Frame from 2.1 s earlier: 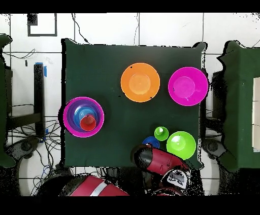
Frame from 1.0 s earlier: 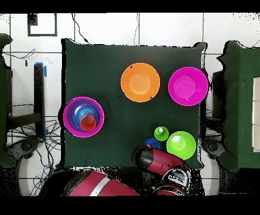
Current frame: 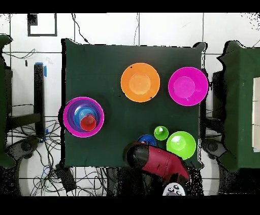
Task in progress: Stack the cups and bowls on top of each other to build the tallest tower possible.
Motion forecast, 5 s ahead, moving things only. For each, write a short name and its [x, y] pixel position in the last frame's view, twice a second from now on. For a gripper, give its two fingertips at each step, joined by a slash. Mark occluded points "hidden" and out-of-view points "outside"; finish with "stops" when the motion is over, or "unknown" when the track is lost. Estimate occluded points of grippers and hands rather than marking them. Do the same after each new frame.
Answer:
dark blue cup: [146, 144] [142, 144] [136, 129] [130, 113] [112, 107] [89, 111] [79, 117] [80, 125] [86, 130] [88, 133] [89, 132]
gripper: [153, 153]/[153, 153] [147, 153]/[147, 153] [142, 138]/[142, 138] [136, 121]/[136, 121] [119, 113]/[119, 113] [97, 117]/[97, 117] [88, 121]/[88, 121] [91, 127]/[91, 127] [96, 131]/[96, 131] [99, 134]/[99, 134] [99, 133]/[99, 133]

